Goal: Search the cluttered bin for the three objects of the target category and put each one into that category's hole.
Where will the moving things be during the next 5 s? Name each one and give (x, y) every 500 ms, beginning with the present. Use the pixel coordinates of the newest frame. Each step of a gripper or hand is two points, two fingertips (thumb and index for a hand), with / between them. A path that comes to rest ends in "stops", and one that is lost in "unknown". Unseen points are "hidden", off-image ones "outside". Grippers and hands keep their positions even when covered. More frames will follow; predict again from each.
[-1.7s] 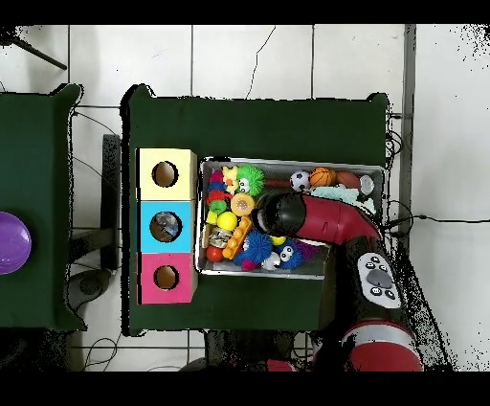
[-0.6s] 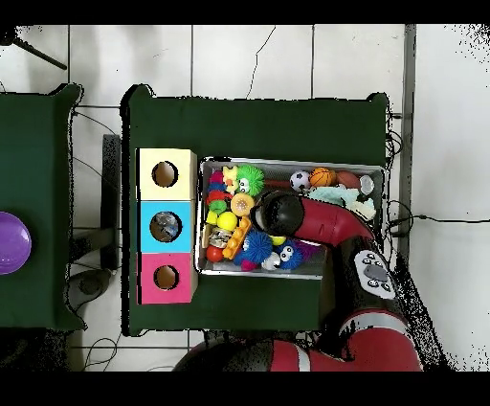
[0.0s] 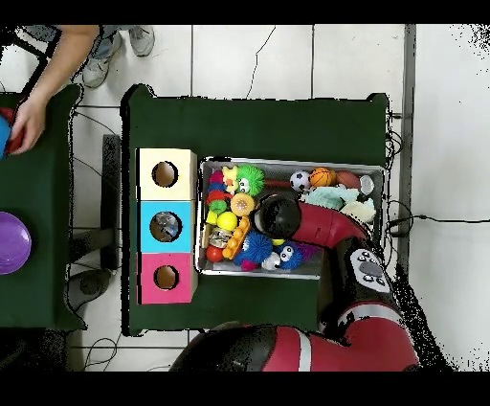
purple bowl: (6, 243) (6, 243) (6, 243) (13, 231) (7, 217) stops
blue bowl: (2, 136) hidden hidden (3, 277) stops
red bowl: (9, 129) (5, 149) (4, 159) (5, 159) (5, 159) (5, 159) (4, 160) hidden hidden hidden (3, 161)
human hand: (11, 139)/(12, 154) (4, 162)/(6, 176) (0, 194)/(1, 216) (4, 198)/(10, 211) (2, 201)/(11, 209) (2, 167)/(15, 182) outside outside outside outside outside
gripper: (274, 204)/(279, 217) (275, 205)/(280, 217) (278, 209)/(280, 215) (280, 213)/(280, 213) (283, 210)/(283, 210) (290, 205)/(290, 205) (288, 205)/(288, 205) (280, 212)/(280, 212) (276, 211)/(281, 224) (282, 213)/(288, 226) (290, 212)/(295, 224)

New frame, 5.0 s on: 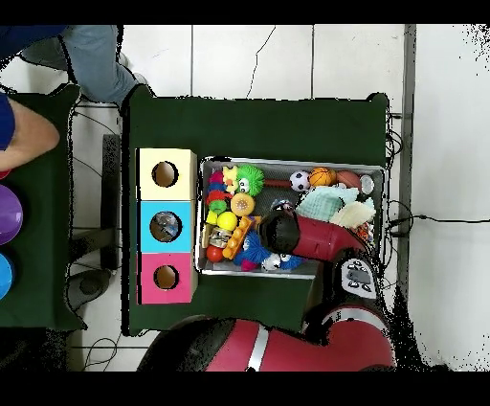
lime green cup: hidden hidden hidden hidden hidden hidden (2, 210) (3, 208) (4, 206) hidden (8, 149)
pale blue seashell: (320, 206) (326, 205) (331, 204) (327, 204) (325, 205) (326, 205) (327, 205) (327, 205) (324, 210) (321, 215) (320, 216)
shiny blue toy: (283, 209) (289, 207) (294, 205) (292, 205) (290, 205) (290, 205) (290, 205) hidden hidden (288, 207) (288, 207)
human hand: outside outside outside outside outside outside (0, 195)/(2, 223) (0, 192)/(4, 223) (0, 188)/(4, 222) (0, 153)/(1, 181) (0, 134)/(5, 163)
gripper: (290, 212)/(295, 224) (295, 209)/(300, 222) (300, 212)/(301, 213) (299, 213)/(299, 213) (290, 227)/(290, 227) (286, 222)/(286, 222) (282, 220)/(282, 220) (280, 209)/(286, 222) (293, 197)/(302, 209) (306, 179)/(314, 192) (305, 176)/(312, 189)

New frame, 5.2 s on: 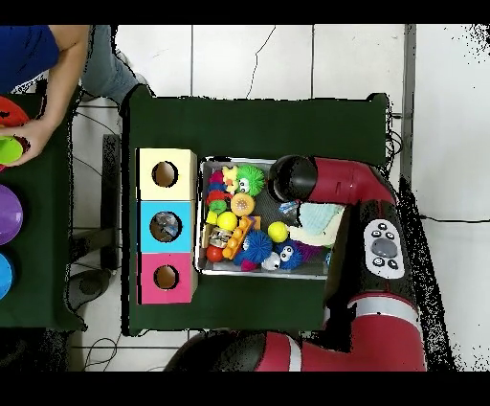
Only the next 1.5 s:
lime green cup: (8, 149) (7, 144) (3, 140) (2, 135)
human hand: (0, 133)/(8, 165) (0, 128)/(5, 159) (0, 124)/(3, 153) (0, 121)/(1, 147)
gripper: (299, 177)/(307, 190) (288, 180)/(296, 192) (285, 182)/(292, 194) (284, 186)/(291, 199)

